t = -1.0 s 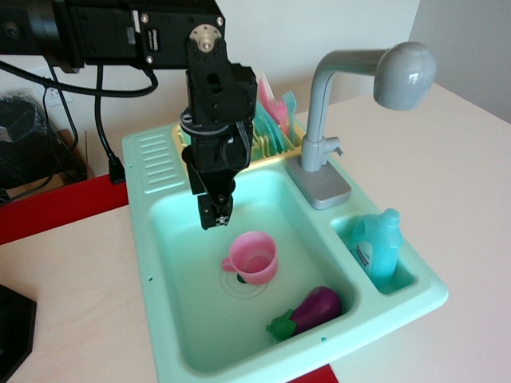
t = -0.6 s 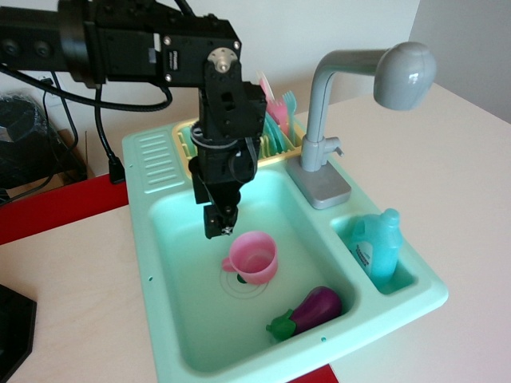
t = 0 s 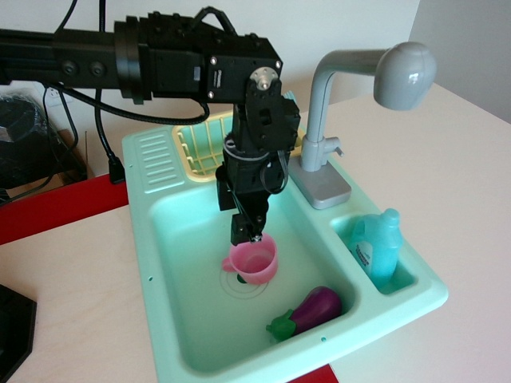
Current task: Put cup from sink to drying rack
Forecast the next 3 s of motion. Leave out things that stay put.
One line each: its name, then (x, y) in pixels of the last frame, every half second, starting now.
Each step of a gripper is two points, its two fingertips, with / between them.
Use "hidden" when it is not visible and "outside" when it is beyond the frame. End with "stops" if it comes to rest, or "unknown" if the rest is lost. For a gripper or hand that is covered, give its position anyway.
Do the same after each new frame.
pink cup: (252, 258) (253, 258) (254, 257) (249, 253) (242, 233) (211, 165) (196, 129)
black robot gripper: (236, 243)/(228, 216) (247, 252)/(238, 224) (253, 263)/(244, 235) (245, 255)/(241, 239) (232, 228)/(229, 218) (203, 164)/(201, 154) (187, 130)/(185, 120)

